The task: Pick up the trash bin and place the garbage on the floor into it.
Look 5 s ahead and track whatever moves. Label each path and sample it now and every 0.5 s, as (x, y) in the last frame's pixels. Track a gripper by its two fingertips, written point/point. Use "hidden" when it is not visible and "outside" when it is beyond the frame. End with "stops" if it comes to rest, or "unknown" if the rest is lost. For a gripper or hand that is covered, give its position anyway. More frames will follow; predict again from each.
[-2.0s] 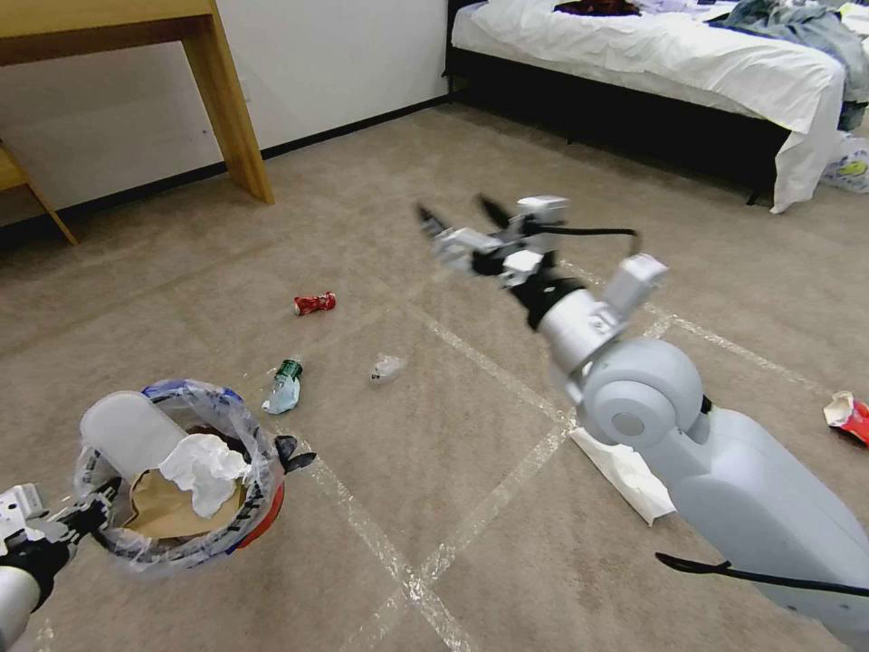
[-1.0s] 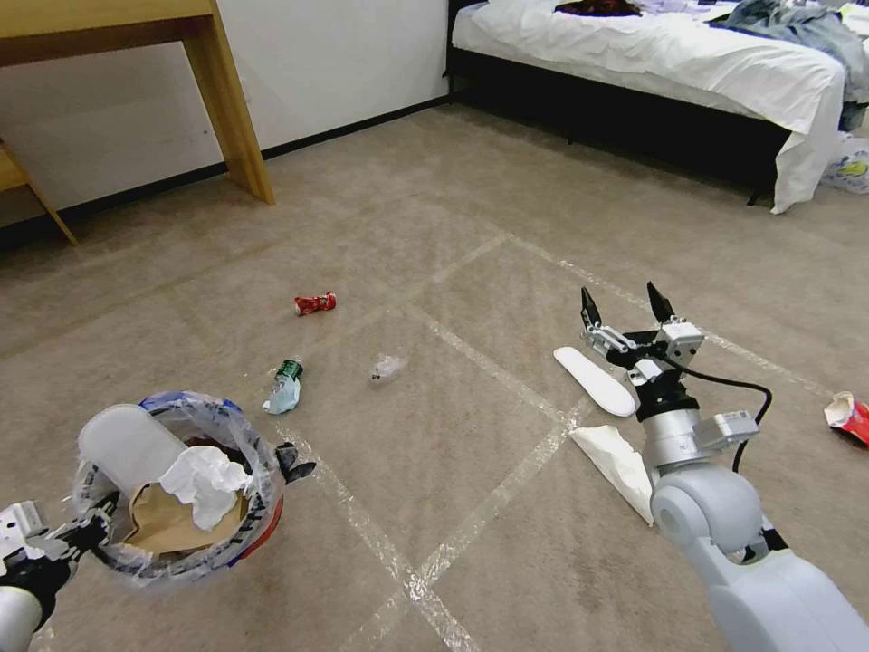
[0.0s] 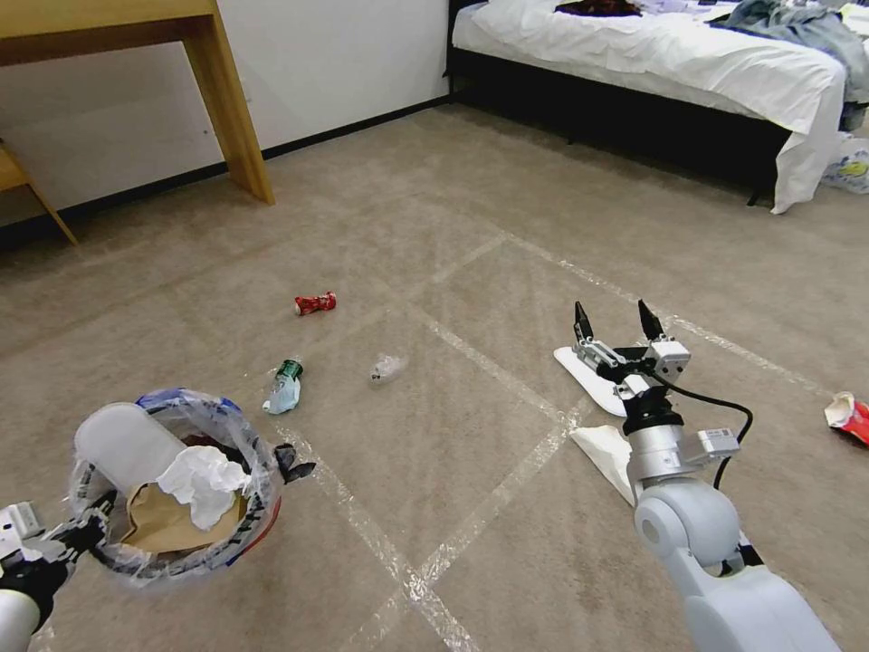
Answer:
red trash bin with plastic liner: (176, 486) (176, 488) (175, 490) (174, 492) (170, 492) (157, 503) (153, 508) (153, 508) (152, 508) (147, 511) (136, 520)
long white paper towel: (626, 471) (586, 457) (546, 443) (506, 429) (486, 425) (486, 425) (486, 425) (490, 439) (490, 455) (493, 470) (493, 470)
white disposable slipper: (595, 380) (552, 372) (510, 363) (467, 354) (444, 353) (444, 353) (444, 353) (445, 364) (445, 375) (447, 384) (447, 384)
robot's left gripper: (110, 494)/(110, 494) (108, 494)/(109, 493) (107, 498)/(108, 497) (106, 500)/(107, 499) (103, 501)/(104, 500) (90, 514)/(90, 513) (85, 520)/(86, 519) (85, 519)/(86, 519) (84, 520)/(85, 519) (81, 520)/(82, 520) (61, 532)/(62, 531)
robot's right gripper: (644, 304)/(581, 305) (643, 307)/(580, 308) (643, 308)/(581, 309) (640, 310)/(578, 311) (634, 311)/(573, 312) (630, 311)/(569, 313) (631, 315)/(570, 317) (630, 316)/(568, 318) (625, 316)/(564, 318) (624, 316)/(563, 318) (630, 312)/(569, 315)

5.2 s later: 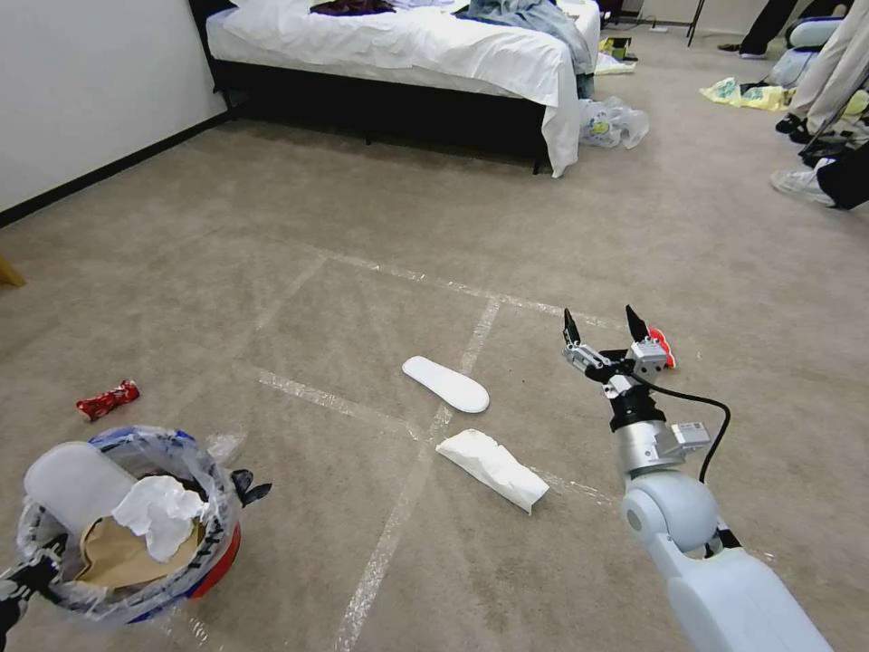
red trash bin with plastic liner: (132, 524) (133, 535) (135, 539) (139, 537) (139, 539) (137, 538) (137, 538) (140, 539) (148, 527) (157, 516) (167, 504)
long white paper towel: (493, 470) (493, 470) (493, 470) (493, 470) (493, 470) (492, 470) (493, 470) (498, 469) (470, 356) (327, 343) (184, 331)
robot's left gripper: (61, 539)/(61, 538) (64, 548)/(65, 548) (65, 552)/(66, 551) (69, 549)/(70, 548) (64, 556)/(65, 555) (68, 553)/(69, 552) (67, 553)/(68, 552) (72, 554)/(73, 553) (78, 541)/(79, 540) (98, 518)/(99, 517) (106, 508)/(107, 508)
robot's right gripper: (631, 309)/(570, 311) (634, 310)/(572, 312) (607, 398)/(553, 403) (565, 450)/(520, 465) (530, 450)/(490, 466) (517, 452)/(479, 468) (501, 459)/(481, 468) (498, 465)/(496, 466) (481, 376)/(481, 376) (342, 258)/(341, 259) (134, 268)/(133, 269)

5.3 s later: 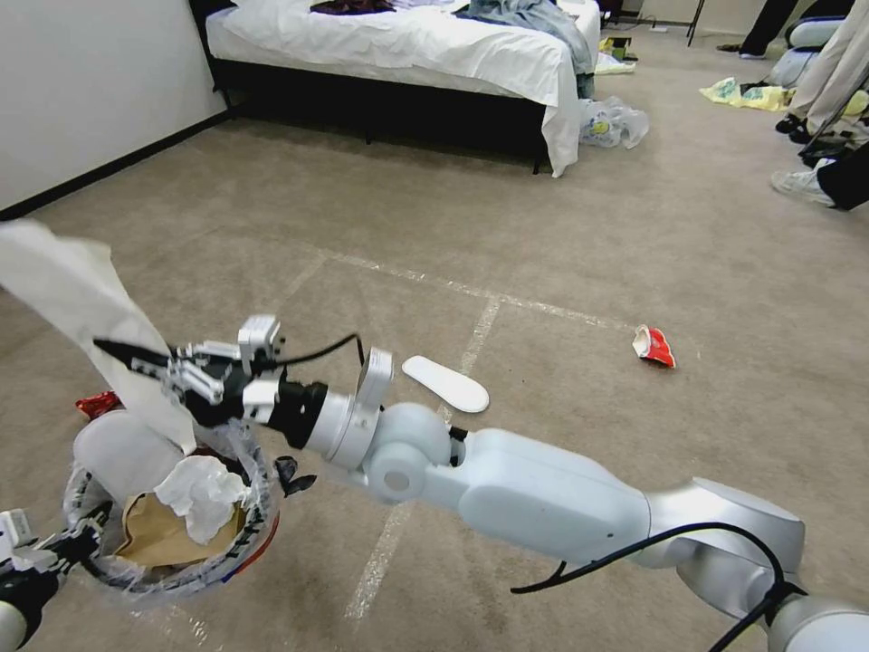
long white paper towel: (98, 323) (107, 363) (117, 403) (126, 439) (132, 461) (132, 468) (123, 474) (111, 487) stops
robot's right gripper: (114, 340)/(112, 341) (151, 394)/(150, 395) (150, 411)/(149, 412) (149, 444)/(148, 445) (155, 466)/(154, 467) (154, 477)/(153, 478) (162, 462)/(146, 483) (184, 434)/(139, 494) (187, 411)/(138, 477) (190, 347)/(133, 411) (421, 194)/(369, 220)

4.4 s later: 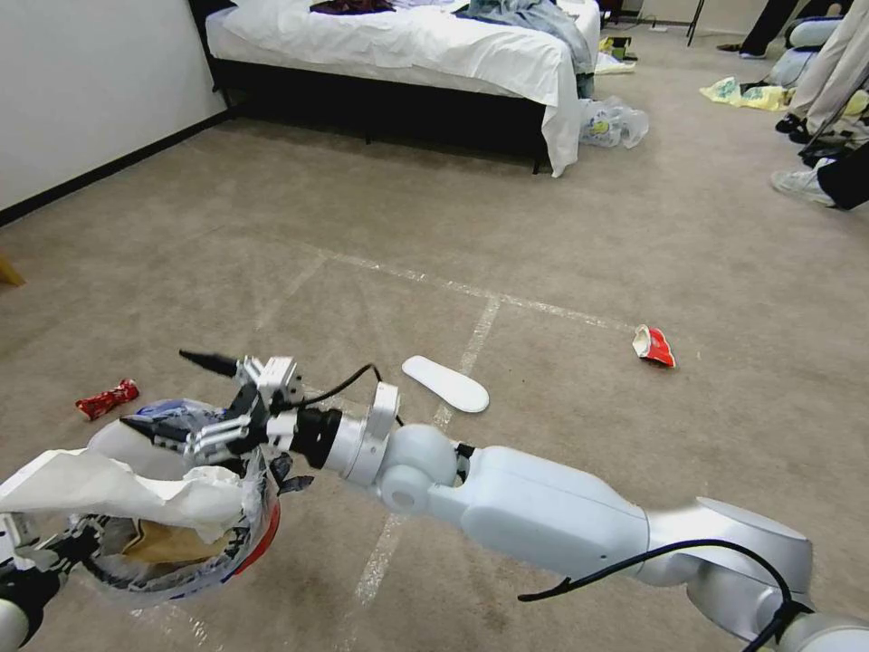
red trash bin with plastic liner: (172, 501) (168, 500) (162, 511) (156, 522) (149, 532) stops
long white paper towel: (115, 493) (113, 490) (110, 502) (107, 513) (103, 523) stops
white disposable slipper: (447, 384) (447, 384) (447, 384) (447, 384) (447, 384) (447, 384) (447, 390) (449, 414) (451, 436) (452, 456) (452, 472)
robot's left gripper: (107, 505)/(108, 505) (101, 506)/(103, 505) (95, 507)/(96, 507) (90, 519)/(91, 518) (80, 541)/(81, 541) stops
robot's right gripper: (189, 366)/(134, 431) (374, 205)/(322, 234) (612, 177)/(552, 189) (673, 243)/(607, 249) (688, 257)/(622, 259) (675, 278)/(611, 279) (661, 283)/(599, 285) (652, 284)/(591, 286) (648, 284)/(587, 286) (644, 283)/(584, 286) (638, 284)/(578, 288)

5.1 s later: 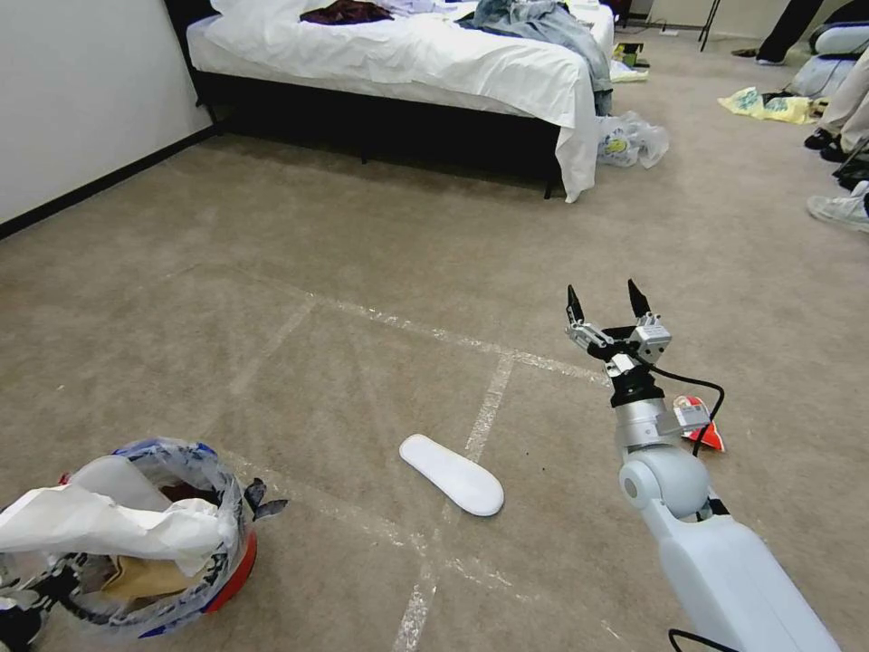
red trash bin with plastic liner: (149, 538) (151, 537) (151, 537) (150, 537) (150, 538) (152, 540) (152, 542) (155, 541) (157, 538) (161, 535) (165, 529)
white disposable slipper: (452, 475) (452, 475) (452, 475) (452, 475) (452, 475) (452, 475) (452, 475) (454, 473) (458, 468) (458, 460) (458, 437)
robot's right gripper: (634, 283)/(574, 288) (572, 343)/(521, 351) (527, 447)/(485, 474) (506, 473)/(473, 509) (493, 477)/(462, 512) (477, 477)/(448, 513) (474, 470)/(447, 506) (480, 462)/(453, 497) (479, 461)/(459, 486) (478, 466)/(473, 472) (476, 460)/(476, 460)

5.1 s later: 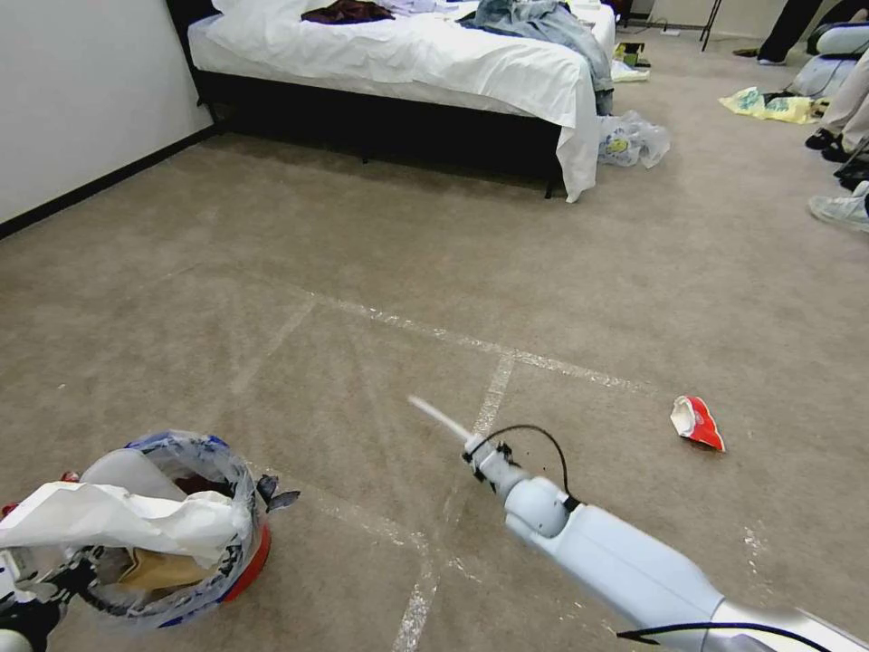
red trash bin with plastic liner: (166, 528) (172, 500) (178, 477) (179, 475) (179, 477) (179, 479) (182, 478) stops
long white paper towel: (118, 522) (121, 493) (125, 467) (128, 466) (127, 468) (126, 470) (129, 471) stops
white disposable slipper: (458, 432) (411, 304) (266, 194) (185, 215) (142, 293) (99, 371) (115, 391) (110, 413) (104, 434) (109, 444) (98, 452)
robot's left gripper: (97, 541)/(98, 540) (106, 511)/(107, 510) (109, 483)/(110, 482) (112, 479)/(113, 478) (109, 485)/(110, 485) (110, 485)/(111, 484) (113, 482)/(114, 481) stops
robot's right gripper: (477, 450)/(477, 451) (428, 330)/(428, 330) (282, 259)/(282, 260) (218, 301)/(217, 301) (160, 343)/(160, 344) (139, 419)/(139, 419) (158, 434)/(158, 434) (159, 446)/(159, 446) (153, 459)/(153, 459) (163, 464)/(163, 464) (182, 437)/(166, 459)

